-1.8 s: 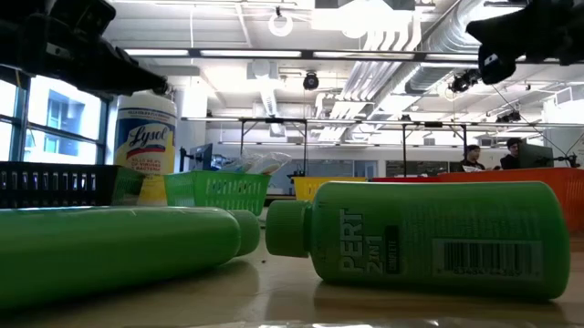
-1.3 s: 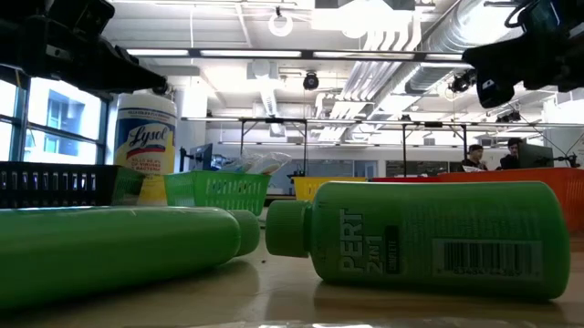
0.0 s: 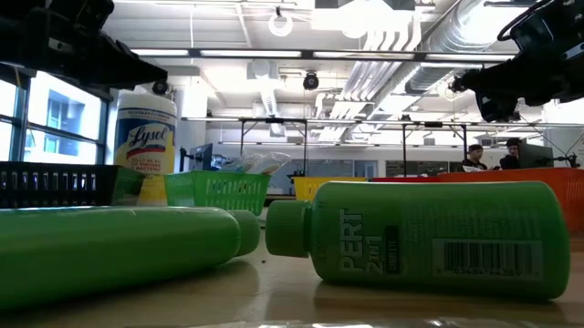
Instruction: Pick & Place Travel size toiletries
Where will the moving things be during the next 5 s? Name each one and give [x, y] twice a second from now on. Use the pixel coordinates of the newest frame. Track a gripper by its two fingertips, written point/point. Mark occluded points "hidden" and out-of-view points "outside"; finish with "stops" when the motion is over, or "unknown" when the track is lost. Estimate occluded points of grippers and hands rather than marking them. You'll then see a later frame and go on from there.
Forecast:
small green shampoo bottle: hidden hidden hidden hidden hidden hidden hidden hidden hidden [354, 41] [419, 25]
robot's right gripper: [464, 81]/[464, 81] [464, 81]/[464, 81] [465, 67]/[465, 67] [432, 55]/[432, 55] [378, 65]/[378, 65] [349, 119]/[349, 136] [353, 182]/[353, 192] [369, 233]/[365, 234] [364, 200]/[359, 204] [336, 14]/[330, 30] outside/[408, 12]

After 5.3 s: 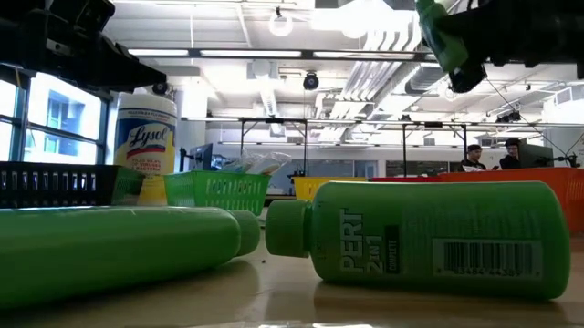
small green shampoo bottle: [442, 35] [436, 26] [389, 76] [339, 130] hidden hidden hidden hidden hidden hidden hidden
robot's right gripper: [434, 23]/[425, 36] [429, 16]/[421, 30] [365, 61]/[368, 71] [327, 128]/[334, 135] [313, 171]/[322, 177] [317, 176]/[329, 182] [310, 163]/[324, 172] outside/[324, 1] outside [460, 37]/[460, 37] [464, 52]/[464, 53]

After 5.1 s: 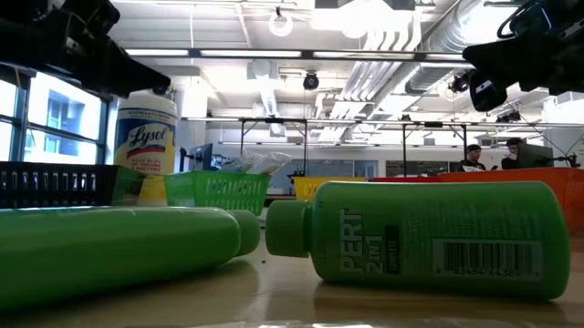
robot's left gripper: [169, 81]/[168, 81] [166, 91]/[166, 91] [166, 92]/[166, 92] [166, 91]/[166, 91] [166, 83]/[166, 83] [175, 26]/[175, 25] [153, 79]/[150, 78] [131, 185]/[85, 184] [106, 238]/[53, 254] [76, 249]/[72, 250] [97, 83]/[93, 82]
robot's right gripper: [466, 53]/[466, 53] [470, 50]/[470, 50] [472, 47]/[472, 47] [474, 48]/[474, 48] [478, 46]/[478, 46] [476, 47]/[476, 47] [476, 57]/[476, 57] stops

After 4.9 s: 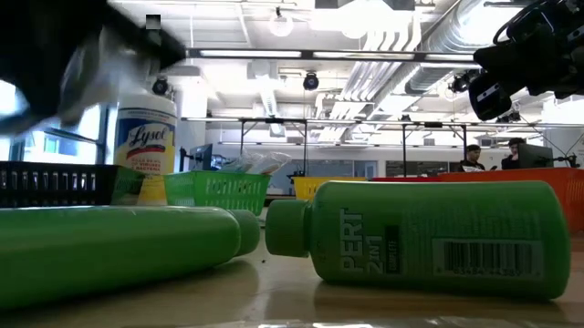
plastic-wrapped toothbrush: [75, 93] [76, 33] [89, 55] [89, 77] [86, 69] [125, 31] [171, 52] [211, 104] [225, 139] [229, 152] [232, 157]
robot's left gripper: [79, 134]/[76, 133] outside [126, 20]/[123, 18] [116, 55]/[114, 53] [111, 45]/[109, 43] outside [189, 36]/[189, 36] [231, 88]/[230, 88] [240, 135]/[240, 135] [229, 159]/[228, 159] [232, 160]/[229, 160]
robot's right gripper: [477, 56]/[476, 56] [477, 57]/[477, 57] [479, 56]/[479, 56] [474, 59]/[474, 59] [470, 62]/[470, 62] [470, 53]/[470, 53] [470, 44]/[470, 44] stops

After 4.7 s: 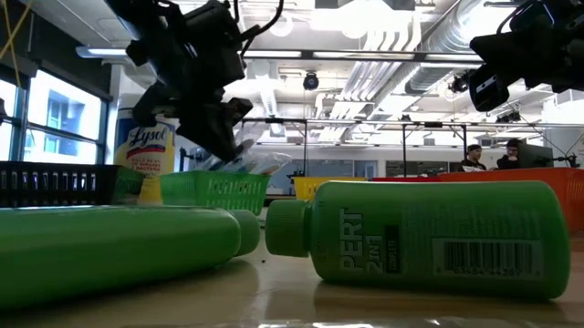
robot's left gripper: [232, 159]/[230, 159] [231, 161]/[228, 162] [236, 148]/[223, 151] [209, 69]/[201, 64] [180, 62]/[180, 62] [174, 92]/[174, 92] [169, 107]/[169, 107] [175, 68]/[175, 68] [172, 79]/[172, 79] [172, 83]/[172, 83] [178, 89]/[178, 89]
robot's right gripper: [473, 44]/[473, 44] [473, 44]/[473, 44] [473, 44]/[473, 44] [473, 49]/[473, 49] [472, 52]/[472, 52] [464, 57]/[464, 57] [456, 67]/[456, 67] [453, 76]/[453, 76] stops

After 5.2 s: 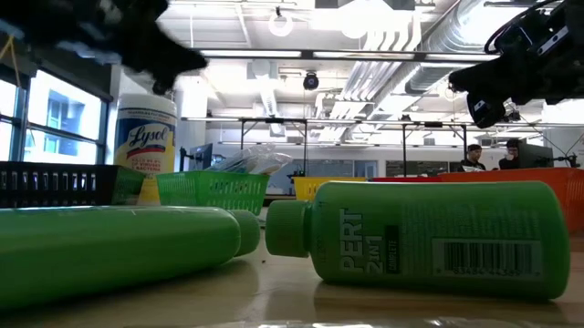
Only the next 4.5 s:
robot's left gripper: [205, 66]/[205, 66] [334, 81]/[334, 81] [403, 153]/[403, 151] [399, 194]/[400, 195] [405, 195]/[406, 199] [408, 213]/[411, 219] [402, 225]/[403, 229] [399, 221]/[399, 222] [361, 87]/[360, 87] outside
robot's right gripper: [451, 79]/[451, 79] [456, 71]/[456, 71] [463, 66]/[463, 66] [465, 65]/[465, 65] [465, 62]/[465, 62] [465, 61]/[465, 62] [465, 60]/[465, 61] [468, 59]/[468, 59] [471, 56]/[471, 56] [474, 57]/[474, 58]

